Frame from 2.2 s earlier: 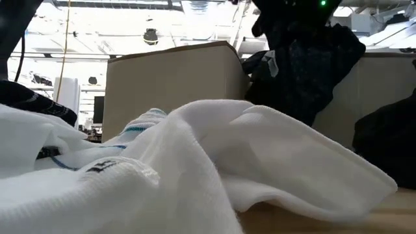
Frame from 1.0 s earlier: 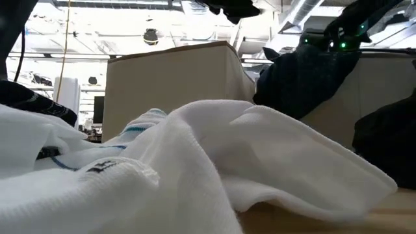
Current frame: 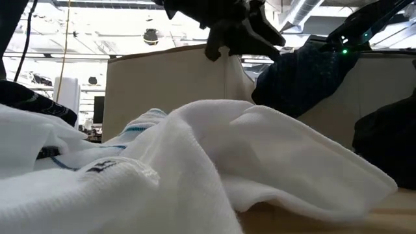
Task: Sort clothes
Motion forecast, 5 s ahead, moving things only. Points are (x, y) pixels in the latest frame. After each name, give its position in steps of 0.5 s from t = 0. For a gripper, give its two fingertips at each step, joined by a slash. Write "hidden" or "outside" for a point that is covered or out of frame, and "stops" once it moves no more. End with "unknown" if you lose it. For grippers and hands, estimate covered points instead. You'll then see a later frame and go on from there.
dark blue patterned garment: (303, 79) (303, 80) (303, 80) (304, 80) (304, 80) (303, 79) (302, 72) (304, 56) (311, 45) hidden hidden
left gripper: (280, 57)/(285, 43) (280, 58)/(285, 44) (280, 59)/(285, 46) (280, 60)/(285, 47) (279, 60)/(283, 49) stops
right gripper: (302, 72)/(309, 73) (306, 67)/(318, 68) (310, 62)/(327, 63) (309, 44)/(330, 46) (296, 42)/(315, 39) (298, 51)/(308, 50) (302, 44)/(310, 45) (297, 30)/(304, 31) (297, 40)/(306, 42) (310, 64)/(320, 65) (306, 73)/(315, 75)

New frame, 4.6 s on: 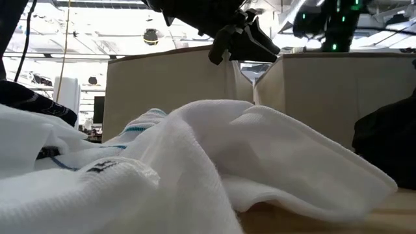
left gripper: (276, 60)/(280, 51) (276, 59)/(280, 50) (274, 57)/(280, 49) (272, 56)/(280, 48) (271, 58)/(279, 50) outside outside outside (82, 69)/(121, 84) (85, 113)/(123, 118) (102, 145)/(123, 144)
right gripper: (312, 68)/(322, 70) (304, 75)/(313, 77) (303, 68)/(315, 70) (301, 61)/(317, 64) (302, 49)/(311, 55) (304, 34)/(303, 45) (308, 22)/(304, 35) (319, 8)/(308, 22) (321, 2)/(311, 13) outside outside

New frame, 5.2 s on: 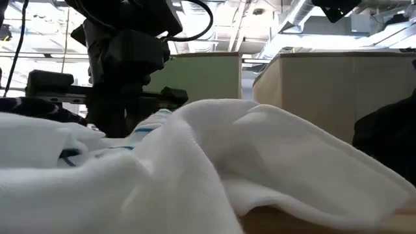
white sock with dark logo: (61, 168) (88, 132) (150, 92) (161, 78) (179, 61) (198, 44) (204, 34) (206, 26) (211, 24) (215, 43) hidden
black sock with white pattern: (38, 120) hidden (38, 137) stops
left gripper: (112, 146)/(122, 146) (135, 101)/(147, 101) outside outside outside outside outside outside outside (117, 38)/(152, 47) outside
right gripper: outside outside outside (224, 2)/(220, 9) outside outside outside outside outside (210, 24)/(215, 28) (207, 54)/(212, 57)

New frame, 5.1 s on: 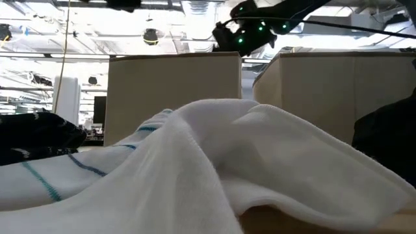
right gripper: (207, 60)/(212, 62) (208, 70)/(214, 73) (211, 58)/(220, 64) (224, 21)/(228, 34) (214, 50)/(224, 56) outside outside outside outside outside outside

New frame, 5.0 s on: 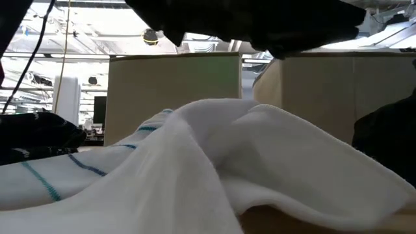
grey-blue garment: hidden hidden hidden hidden (411, 60) (395, 31) (390, 25) (383, 29) (376, 33) (369, 38) (370, 37)
black garment: (391, 140) (391, 140) (391, 140) (391, 140) (390, 139) (372, 131) (372, 127) stops
left gripper: (358, 33)/(365, 13) (406, 42)/(415, 21) (397, 52)/(413, 32) (393, 68)/(404, 49) (391, 75)/(400, 57) (387, 58)/(391, 39) (377, 38)/(380, 19) (358, 31)/(359, 13) (339, 23)/(337, 7) (320, 16)/(316, 1) (316, 35)/(314, 17)

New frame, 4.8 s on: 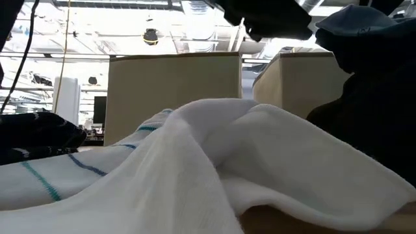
plain white sock: (231, 173) (231, 173) (231, 173) (231, 173) (231, 173) (229, 172) (218, 171) (207, 170) stops
grey-blue garment: (369, 37) (370, 36) (372, 31) (373, 33) (366, 40) (353, 49) (337, 63) (331, 74) (332, 70) (335, 53) (339, 36)
black garment: (370, 127) (370, 127) (370, 127) (370, 127) (369, 127) (355, 124) (327, 121) (315, 122) (314, 121) (316, 117) (317, 113)
left gripper: (311, 35)/(311, 19) (323, 36)/(320, 13) (335, 22)/(335, 10) (346, 22)/(349, 10) (333, 29)/(335, 20) (291, 29)/(293, 22) (237, 24)/(240, 16) (219, 29)/(224, 23) (224, 29)/(229, 23) (243, 18)/(248, 13) (261, 6)/(267, 2)
right gripper: (363, 18)/(376, 20) (364, 16)/(377, 19) (369, 12)/(381, 15) (369, 15)/(381, 17) (371, 23)/(383, 25) (378, 25)/(388, 26) (369, 32)/(377, 36) (335, 50)/(343, 57) (320, 48)/(328, 53) outside outside

